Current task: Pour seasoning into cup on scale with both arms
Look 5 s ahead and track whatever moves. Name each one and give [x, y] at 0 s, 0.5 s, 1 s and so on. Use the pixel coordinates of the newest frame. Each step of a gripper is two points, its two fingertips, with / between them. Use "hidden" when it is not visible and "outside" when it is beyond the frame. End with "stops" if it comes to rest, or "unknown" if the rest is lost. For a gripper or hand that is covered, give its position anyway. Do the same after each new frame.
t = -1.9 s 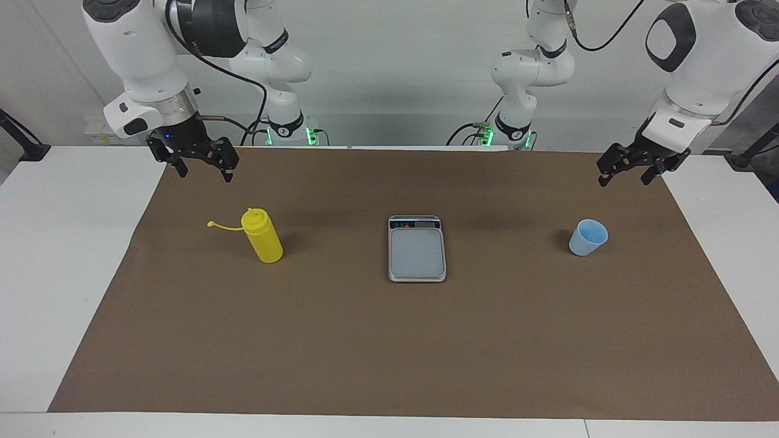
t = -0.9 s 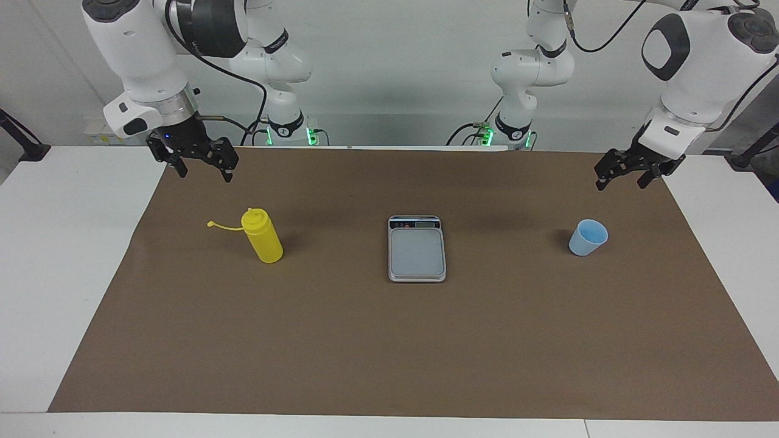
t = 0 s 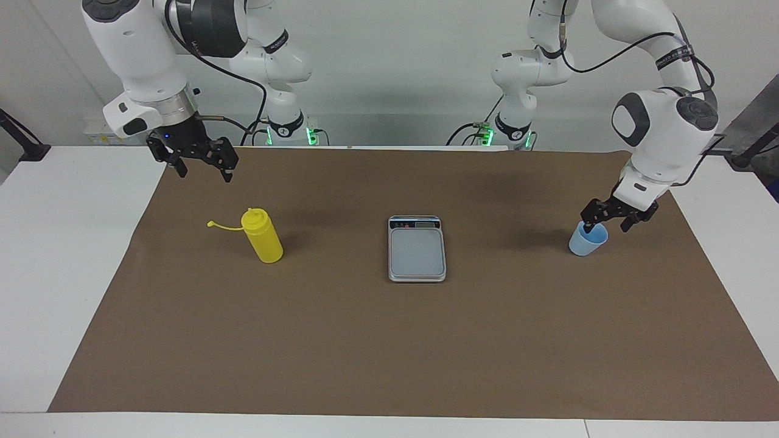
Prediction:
blue plastic cup: [588, 237] [588, 237] [588, 237] [588, 237] [588, 238] [590, 240] [591, 241] [561, 241] [531, 239] [503, 236] [478, 235]
robot's left gripper: [589, 232]/[624, 230] [575, 237]/[608, 235] [569, 238]/[601, 237] [565, 242]/[596, 241] [562, 245]/[593, 244] [573, 248]/[577, 248] [575, 248]/[577, 248] [551, 249]/[553, 249] [515, 248]/[517, 247] [486, 243]/[488, 243] [459, 245]/[461, 245]

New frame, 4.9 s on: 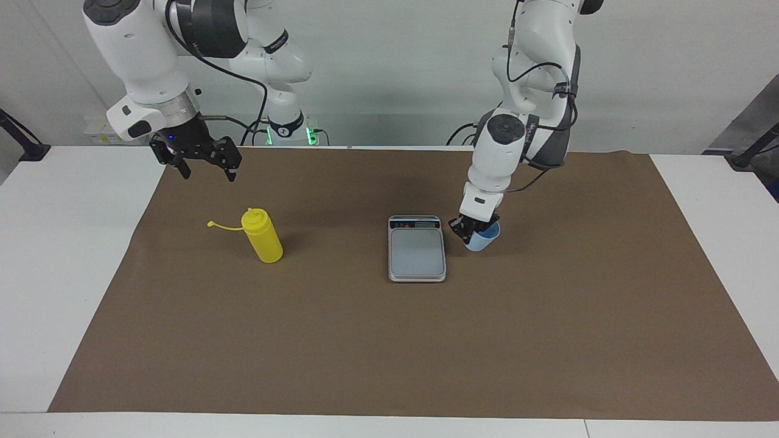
blue plastic cup: [482, 235] [463, 236] [449, 238] [439, 239] [434, 241] [432, 241] stops
robot's left gripper: [466, 244]/[467, 244] [440, 249]/[441, 248] [433, 250]/[435, 249] [419, 250]/[421, 249] [419, 253]/[420, 253] [416, 252]/[418, 252] [414, 255]/[416, 254] [414, 256]/[415, 255] [410, 257]/[419, 254] [406, 258]/[423, 251] [409, 256]/[427, 248]
robot's right gripper: [188, 175]/[230, 178] [185, 191]/[226, 183] [193, 205]/[229, 189] stops

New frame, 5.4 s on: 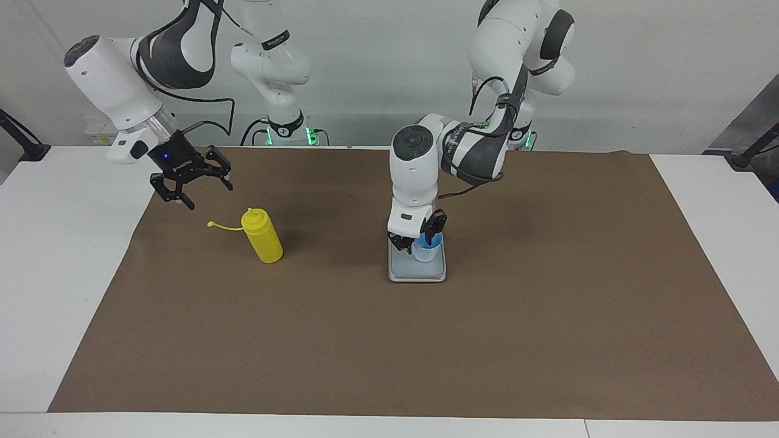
yellow squeeze bottle: [262, 236] [262, 236] [262, 236] [262, 236] [262, 236] [262, 236] [262, 236] [263, 237] [274, 243] [297, 245] [325, 245]
robot's left gripper: [408, 254]/[427, 245] [409, 247]/[427, 238] [435, 245]/[454, 237] [491, 246]/[513, 240] [534, 243]/[557, 241] [570, 241]/[594, 241] [585, 234]/[609, 235] [588, 226]/[612, 228] [590, 217]/[616, 219] [587, 214]/[613, 216] [599, 188]/[626, 190]
robot's right gripper: [194, 207]/[230, 189] [194, 207]/[230, 189] [194, 207]/[230, 190] [204, 224]/[236, 201] [222, 242]/[248, 217] [241, 248]/[265, 223] [255, 254]/[277, 229] [262, 256]/[281, 235] [271, 260]/[286, 245] [299, 265]/[315, 249] [320, 264]/[334, 247]

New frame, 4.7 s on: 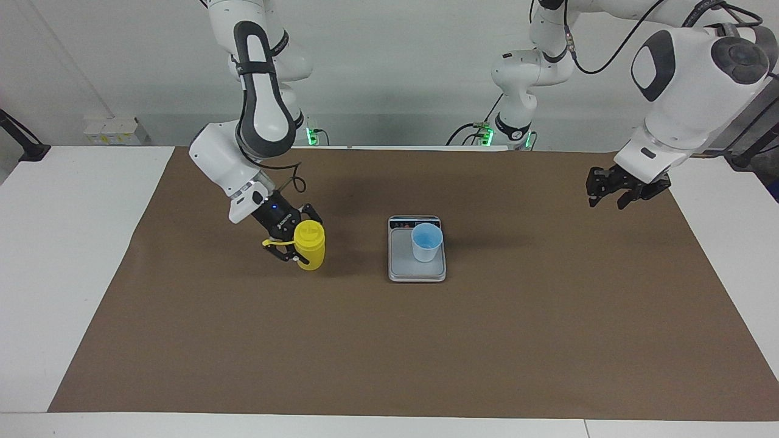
yellow squeeze bottle: [309, 245] [337, 245] [358, 246] [375, 245] [371, 246] [373, 245] [378, 243] [379, 241] [378, 236] stops
robot's left gripper: [593, 204]/[620, 206] [601, 172]/[630, 174] [592, 160]/[628, 162] [588, 161]/[632, 163] [585, 163]/[629, 165] [577, 162]/[620, 166] stops
robot's right gripper: [308, 264]/[323, 247] [332, 264]/[346, 247] [351, 262]/[362, 248] [366, 260]/[372, 246] [360, 262]/[363, 249] [364, 261]/[362, 251] [378, 258]/[369, 251] [382, 252]/[368, 246] [382, 247]/[366, 241] stops

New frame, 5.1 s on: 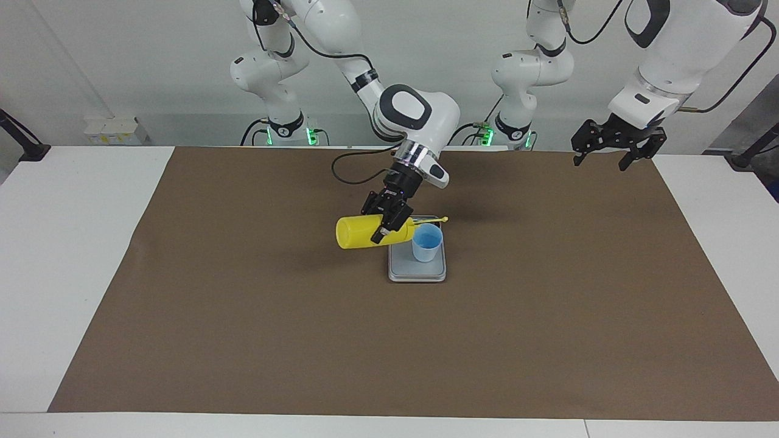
yellow squeeze bottle: [375, 231] [357, 228] [327, 233] [297, 234] [273, 230] [249, 230] [249, 236] stops
robot's right gripper: [373, 243]/[362, 237] [347, 241]/[346, 232] [314, 245]/[323, 233] [290, 253]/[303, 239] [267, 249]/[281, 235] [246, 248]/[261, 234] [251, 253]/[266, 239] [249, 256]/[266, 241] [241, 258]/[267, 235] [234, 255]/[261, 233] [210, 245]/[235, 223]

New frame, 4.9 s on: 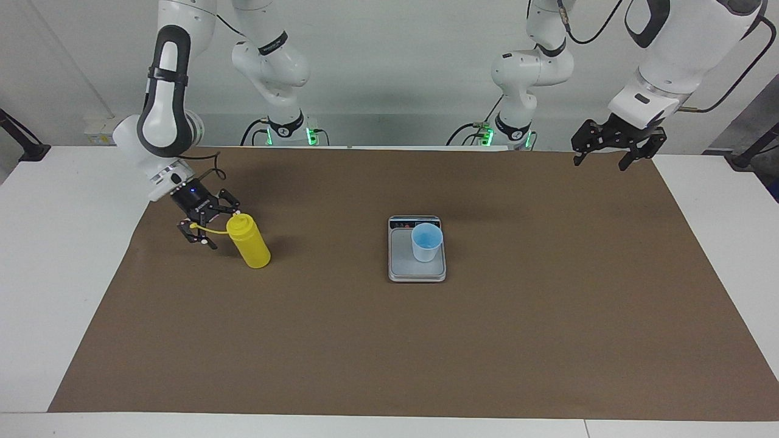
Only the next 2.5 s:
robot's right gripper: [217, 248]/[242, 226] [186, 236]/[210, 212] [162, 221]/[194, 198] [166, 196]/[207, 183] [174, 182]/[219, 176] [193, 172]/[238, 173]

